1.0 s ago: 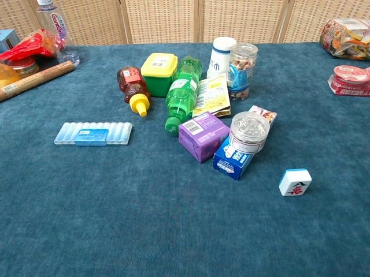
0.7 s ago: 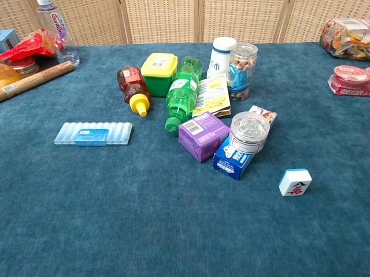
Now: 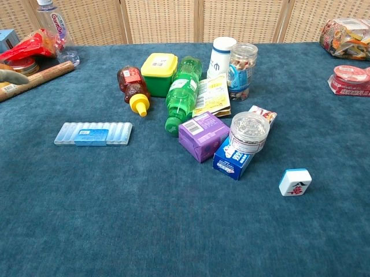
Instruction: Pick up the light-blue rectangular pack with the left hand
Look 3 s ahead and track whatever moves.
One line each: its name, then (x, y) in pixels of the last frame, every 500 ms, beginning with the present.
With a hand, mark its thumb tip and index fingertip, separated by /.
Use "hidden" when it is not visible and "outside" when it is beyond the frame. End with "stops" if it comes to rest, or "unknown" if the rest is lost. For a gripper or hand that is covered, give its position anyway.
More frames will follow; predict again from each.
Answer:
light-blue rectangular pack: (93, 134) (93, 134) (93, 134) (92, 137) (91, 121) (85, 69) (77, 2)
left robot hand: (0, 144)/(28, 81) (49, 156)/(81, 98) (84, 157)/(112, 101) (91, 153)/(107, 119) (92, 136)/(104, 107) (87, 86)/(99, 56) (79, 23)/(92, 0)

